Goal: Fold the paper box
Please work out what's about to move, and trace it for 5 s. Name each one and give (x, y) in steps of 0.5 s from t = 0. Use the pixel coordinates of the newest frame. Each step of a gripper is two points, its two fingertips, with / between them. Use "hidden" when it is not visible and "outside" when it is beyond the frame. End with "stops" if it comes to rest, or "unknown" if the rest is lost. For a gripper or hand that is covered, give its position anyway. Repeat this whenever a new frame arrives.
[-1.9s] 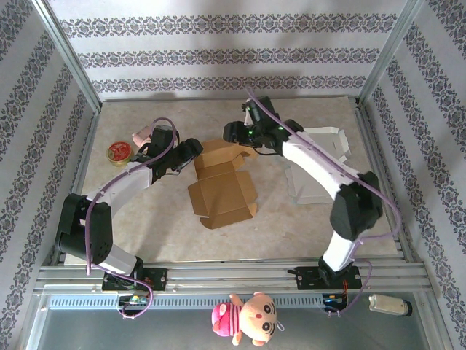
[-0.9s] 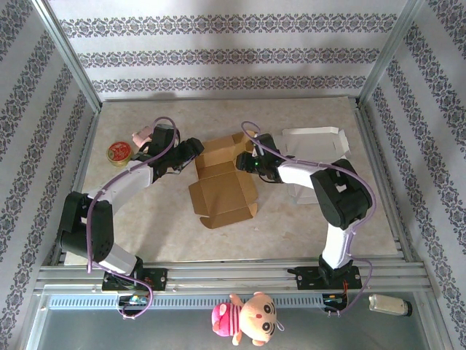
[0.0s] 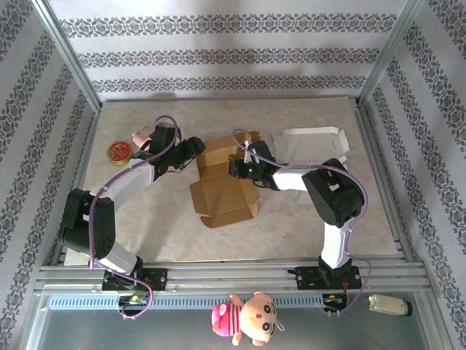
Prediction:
brown cardboard box: (224, 179) (224, 179) (224, 179) (225, 179) (226, 179) (231, 179) (224, 179) (223, 180) (223, 181) (223, 181) (216, 167)
robot's left gripper: (193, 157)/(203, 148) (193, 156)/(203, 148) (193, 156)/(203, 147) (194, 156)/(204, 147) (194, 156)/(205, 147) (195, 154)/(205, 146) (197, 155)/(208, 146) (182, 157)/(198, 145) (203, 181)/(219, 177) (230, 189)/(244, 191) (242, 192)/(243, 192)
robot's right gripper: (229, 168)/(235, 169) (229, 175)/(237, 174) (255, 150)/(272, 148) (251, 148)/(258, 146) (251, 152)/(254, 152) (249, 152)/(252, 153) (247, 163)/(251, 163) (249, 164)/(252, 164) (251, 157)/(265, 157) (252, 151)/(256, 151) (254, 150)/(255, 150)

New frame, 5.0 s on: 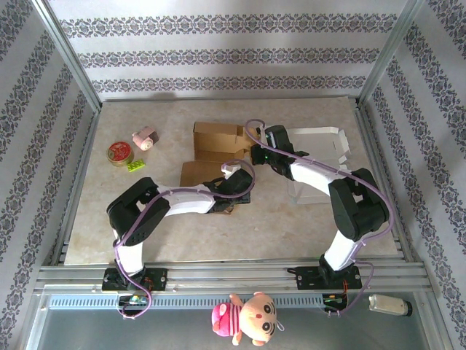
brown cardboard box: (216, 167) (215, 163) (215, 163) (220, 161) (221, 161) (222, 163) (221, 162) (224, 163) stops
robot's left gripper: (242, 192)/(243, 192) (231, 188)/(232, 188) (229, 187)/(229, 187) (233, 186)/(233, 186) (238, 184)/(238, 184) (240, 183)/(241, 183) (231, 179)/(241, 175) (214, 183)/(214, 183) (227, 184)/(227, 184) stops
robot's right gripper: (254, 150)/(255, 150) (255, 152)/(257, 152) (256, 154)/(258, 154) (254, 153)/(256, 153) (250, 157)/(253, 159) (250, 164)/(252, 165) (251, 166)/(252, 167) (251, 166)/(252, 167) (249, 165)/(250, 165) (242, 159)/(243, 159) (235, 161)/(243, 161)

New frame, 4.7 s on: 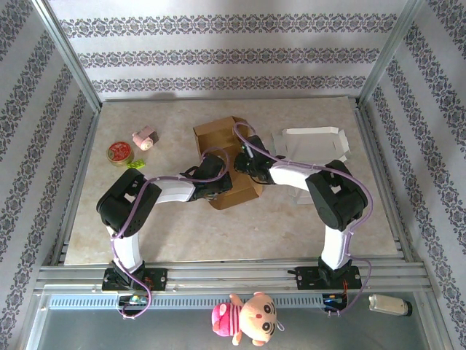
robot's left gripper: (229, 184)/(230, 184) (226, 181)/(231, 179) (195, 143)/(204, 138) (183, 146)/(200, 135) (190, 152)/(204, 144) (180, 141)/(197, 131) (181, 141)/(197, 129) (188, 141)/(199, 132) (190, 139)/(201, 131) stops
robot's right gripper: (238, 163)/(242, 164) (238, 151)/(249, 149) (270, 116)/(282, 110) (265, 132)/(271, 121) (253, 142)/(255, 131) (253, 142)/(254, 128) (253, 133)/(254, 118) (242, 136)/(241, 123) (232, 139)/(231, 126) (227, 138)/(228, 127) (225, 134)/(227, 130)

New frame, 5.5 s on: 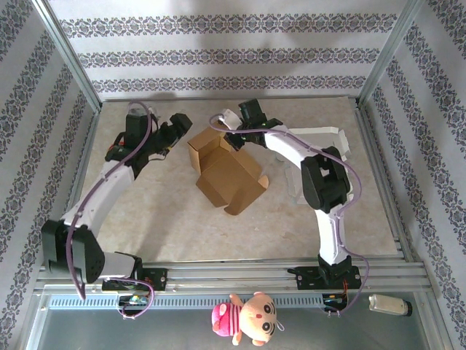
brown cardboard box: (226, 168) (222, 188) (222, 185) (223, 181) (238, 176) (252, 171) (259, 170) (252, 169) (241, 160) (230, 152) (226, 152)
robot's left gripper: (177, 138)/(190, 123) (175, 163)/(189, 148) (180, 166)/(193, 150) (178, 162)/(191, 146) (169, 161)/(183, 146) (153, 162)/(171, 148) (154, 167)/(172, 152) (175, 166)/(194, 159) (222, 184)/(238, 199) (179, 165)/(204, 167) (167, 174)/(192, 168)
robot's right gripper: (226, 137)/(227, 137) (224, 157)/(226, 155) (220, 150)/(224, 148) (222, 147)/(227, 145) (227, 145)/(228, 145) (228, 137)/(227, 136) (227, 179)/(222, 172) (267, 142)/(280, 137) (261, 187)/(273, 190) (237, 175)/(241, 174) (241, 170)/(249, 166)

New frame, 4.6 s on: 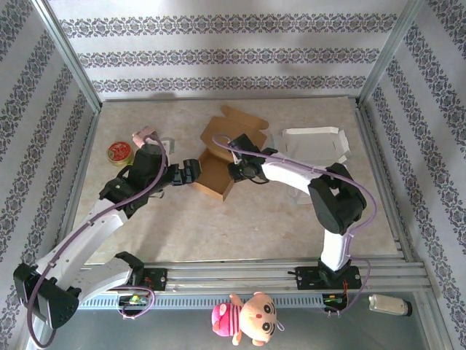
robot's left gripper: (172, 167)/(197, 166) (168, 174)/(193, 168) (169, 142)/(190, 132) (187, 147)/(198, 139) (197, 138)/(197, 138) (199, 129)/(199, 129) (200, 127)/(200, 127) (196, 128)/(199, 128) (182, 111)/(195, 114) (188, 120)/(196, 122) (196, 124)/(197, 124)
robot's right gripper: (235, 173)/(239, 171) (243, 168)/(251, 164) (256, 110)/(270, 111) (243, 119)/(257, 122) (244, 123)/(259, 125) (246, 129)/(254, 131) (247, 128)/(251, 129) (248, 128)/(248, 128) (242, 126)/(242, 126) (241, 125)/(241, 124) (240, 125)/(244, 121)

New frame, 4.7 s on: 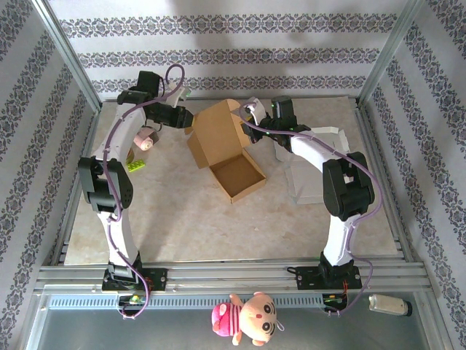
brown cardboard box: (226, 149) (227, 151) (229, 152) (230, 153) (231, 156) (233, 158) (230, 159) (229, 158) (230, 156) (231, 153) (232, 150)
robot's left gripper: (192, 122)/(194, 123) (200, 125)/(200, 125) (212, 127)/(212, 127) (216, 128)/(216, 128) (216, 123)/(220, 136) (165, 134)/(185, 145) (187, 133)/(202, 148) (197, 134)/(201, 138) (200, 136)/(200, 136) stops
robot's right gripper: (241, 125)/(241, 125) (247, 119)/(258, 114) (257, 127)/(267, 111) (245, 132)/(246, 113) (242, 128)/(241, 126) (242, 131)/(242, 131) (241, 132)/(241, 132) (240, 133)/(240, 133) (243, 139)/(248, 119) (261, 136)/(266, 129) (260, 134)/(262, 132)

